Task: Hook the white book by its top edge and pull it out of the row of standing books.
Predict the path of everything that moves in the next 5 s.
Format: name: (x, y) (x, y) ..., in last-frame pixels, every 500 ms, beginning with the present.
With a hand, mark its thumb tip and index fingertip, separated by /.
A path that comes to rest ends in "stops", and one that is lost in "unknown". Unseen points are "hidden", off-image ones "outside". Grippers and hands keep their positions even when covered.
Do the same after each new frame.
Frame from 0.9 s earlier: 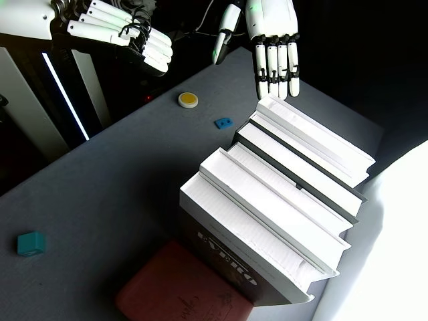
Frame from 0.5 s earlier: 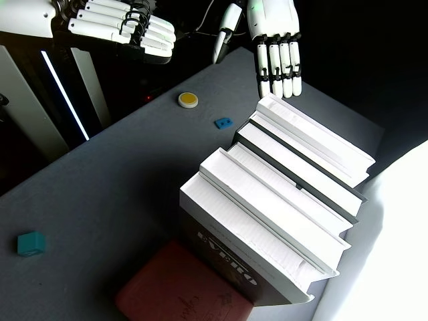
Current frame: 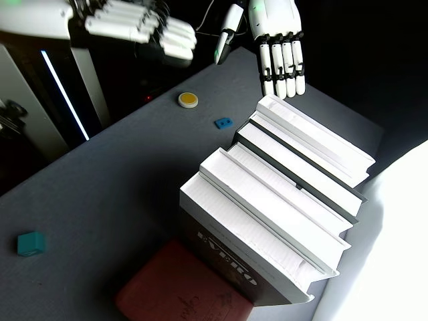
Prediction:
white hardcover book: (259, 226) (259, 226) (259, 226) (259, 226) (259, 226) (259, 226) (254, 220) (242, 209) (219, 192) (205, 182) (187, 188)
left robot hand: (154, 24)/(193, 30) (171, 45)/(217, 61) (166, 89)/(216, 115) (167, 108)/(222, 137) (177, 108)/(235, 133) (182, 127)/(238, 164) (171, 125)/(224, 155) (152, 118)/(201, 138) (122, 108)/(169, 122) (106, 104)/(150, 116) (98, 121)/(131, 140)
right robot hand: (218, 63)/(270, 98) (209, 59)/(258, 102) (212, 61)/(262, 101) (212, 62)/(262, 100) (211, 62)/(260, 101) (210, 63)/(257, 102) (211, 63)/(256, 103) (212, 64)/(257, 103) stops

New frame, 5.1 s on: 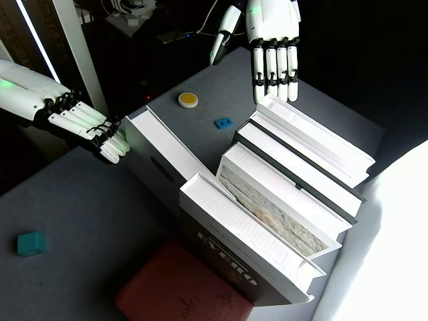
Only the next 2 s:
left robot hand: (96, 126)/(128, 146) (94, 130)/(127, 152) (90, 108)/(126, 125) (111, 64)/(151, 73) (134, 56)/(175, 67)

